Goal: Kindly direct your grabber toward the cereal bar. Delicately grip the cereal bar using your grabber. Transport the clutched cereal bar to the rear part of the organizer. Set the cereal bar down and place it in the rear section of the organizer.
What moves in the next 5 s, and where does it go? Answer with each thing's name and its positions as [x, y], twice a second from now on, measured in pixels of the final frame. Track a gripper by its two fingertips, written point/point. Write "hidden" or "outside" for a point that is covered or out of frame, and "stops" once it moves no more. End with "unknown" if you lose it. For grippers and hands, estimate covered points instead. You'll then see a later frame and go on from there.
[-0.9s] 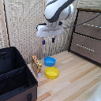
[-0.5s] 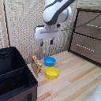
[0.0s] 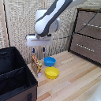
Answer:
yellow cereal bar box: [36, 66] [36, 66] [36, 66] [37, 65] [37, 59] [38, 47] [36, 35] [36, 24] [35, 21] [28, 28] [20, 35]
gripper: [43, 51]/[34, 52] [41, 60]/[31, 61] [41, 64]/[32, 65] [38, 64]/[35, 64] [38, 57]/[35, 57] [39, 45]/[36, 45] [38, 33]/[35, 33] [38, 22]/[36, 21] [37, 18]/[35, 17] [31, 25]/[28, 25] [23, 31]/[20, 30]

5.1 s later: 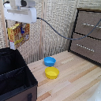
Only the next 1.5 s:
yellow cereal bar box: [19, 36] [12, 41] [7, 47] [3, 53]
gripper: [22, 32]/[19, 31] [15, 35]/[12, 34] [7, 42]/[5, 41] [0, 49]/outside

